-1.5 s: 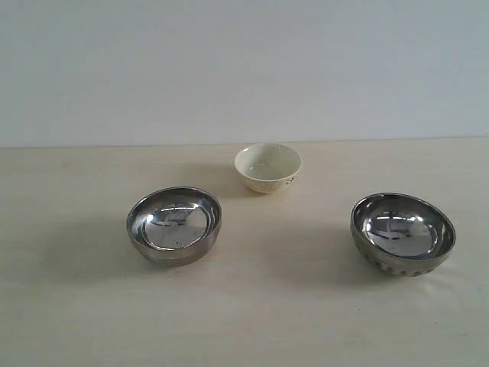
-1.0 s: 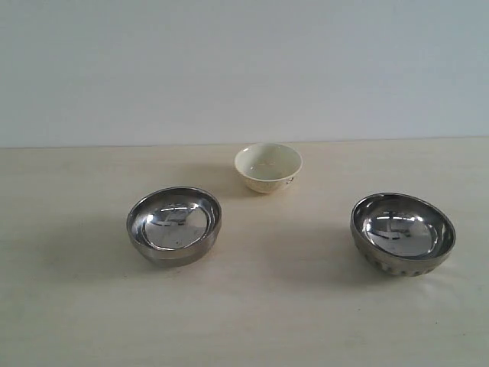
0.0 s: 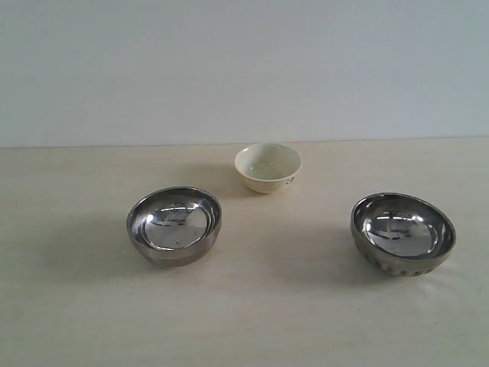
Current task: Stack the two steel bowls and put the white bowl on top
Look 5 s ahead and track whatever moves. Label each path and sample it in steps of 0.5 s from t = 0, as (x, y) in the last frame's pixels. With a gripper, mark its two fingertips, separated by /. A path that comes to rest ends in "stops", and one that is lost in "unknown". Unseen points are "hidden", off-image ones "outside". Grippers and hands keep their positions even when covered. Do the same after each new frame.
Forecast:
smooth steel bowl: (174, 226) (174, 226) (174, 226) (174, 226) (174, 226) (173, 227) (173, 226) (185, 209) (272, 234) (292, 255) (281, 260)
robot's left gripper: outside outside outside/(58, 122) (85, 201)/(140, 202) (116, 231)/(167, 237) (119, 235)/(169, 241) (143, 227)/(154, 227) (156, 199)/(164, 200) (239, 215)/(248, 217) (265, 243)/(274, 245) (242, 244)/(251, 246)

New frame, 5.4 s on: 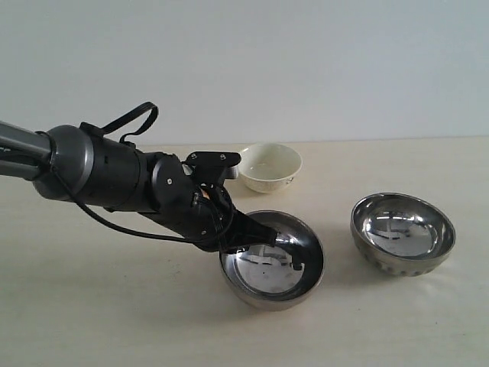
robot's left gripper: (242, 245)/(251, 247) (234, 192)/(270, 199) (215, 75)/(218, 75) (25, 6)/(29, 7) outside outside outside outside outside outside outside

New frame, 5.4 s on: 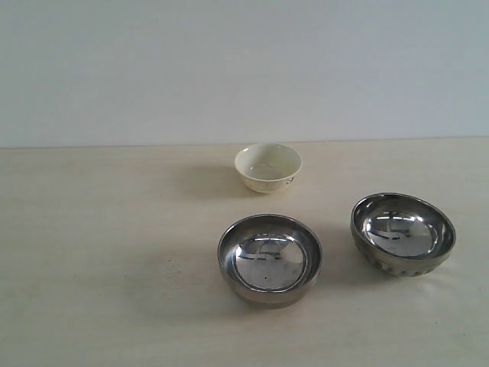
steel bowl with dimpled base: (403, 234) (403, 234) (403, 234) (403, 234) (403, 234) (403, 234) (403, 234) (403, 234) (403, 234) (403, 234) (393, 212)
robot's right gripper: outside outside outside outside outside (404, 151)/(487, 163) (401, 218)/(481, 220) (387, 229)/(460, 234) (384, 244)/(457, 255) (376, 225)/(446, 242) (415, 241)/(418, 241)

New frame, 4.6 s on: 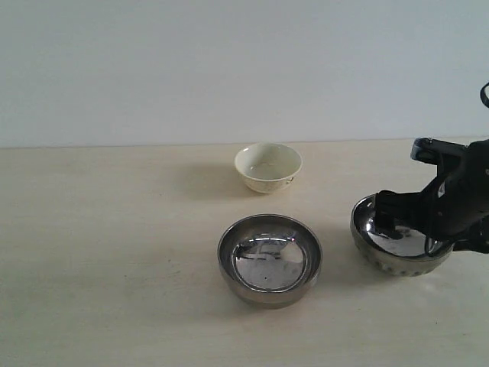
steel bowl with dimpled base: (403, 234) (390, 205) (339, 188) (280, 200) (266, 222) (266, 231) (267, 235) (267, 239) (267, 246) (266, 254) (266, 254)
robot's right gripper: (379, 229)/(447, 246) (420, 230)/(422, 231) (388, 187)/(389, 188) (300, 199)/(302, 199) (297, 222)/(299, 222) (298, 230)/(299, 230) (298, 233)/(300, 233) (299, 237)/(300, 237) (289, 234)/(309, 235) (282, 215)/(318, 217) (277, 212)/(277, 212)

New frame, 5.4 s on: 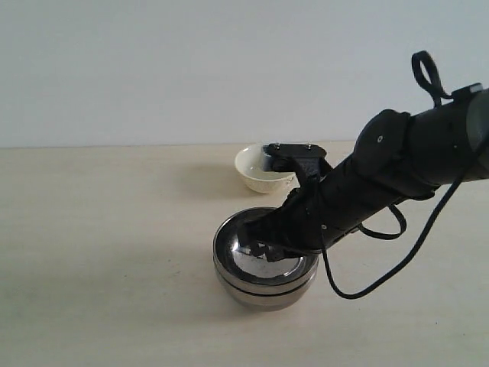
white ceramic bowl: (268, 167) (268, 167) (268, 167) (268, 167) (268, 167) (267, 167) (261, 160) (252, 107) (264, 131) (267, 215) (264, 237)
robot's right gripper: (267, 255)/(267, 255) (268, 268)/(269, 268) (269, 184)/(269, 184) (305, 136)/(345, 148) (271, 156)/(300, 166) (273, 173)/(302, 182) (288, 175)/(288, 175) (280, 95)/(281, 95) (296, 100)/(296, 100) (298, 200)/(299, 200) (295, 222)/(295, 222)

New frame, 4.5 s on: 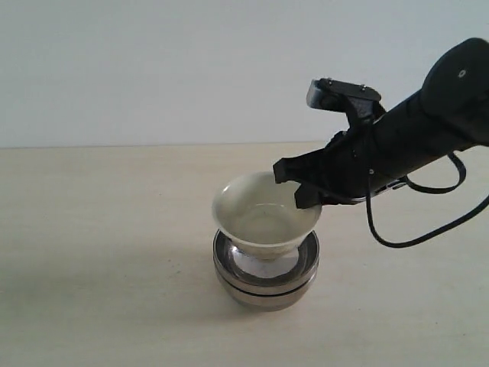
smooth steel bowl: (267, 263) (267, 263) (267, 263) (267, 263) (270, 261) (272, 260) stops
steel bowl with dimpled base: (266, 254) (266, 254) (266, 254) (266, 254) (270, 253) (272, 251) stops
white ceramic bowl: (267, 215) (264, 237) (265, 243) (265, 242) (270, 248) (274, 246) stops
robot's right gripper: (298, 200)/(299, 200) (295, 222)/(295, 222) (295, 228)/(295, 228) (295, 225)/(296, 225) (285, 225)/(305, 225) (272, 204)/(303, 205) (278, 184)/(291, 185) (289, 219)/(289, 219) (291, 195)/(291, 195) (292, 200)/(292, 200) (289, 160)/(290, 160)

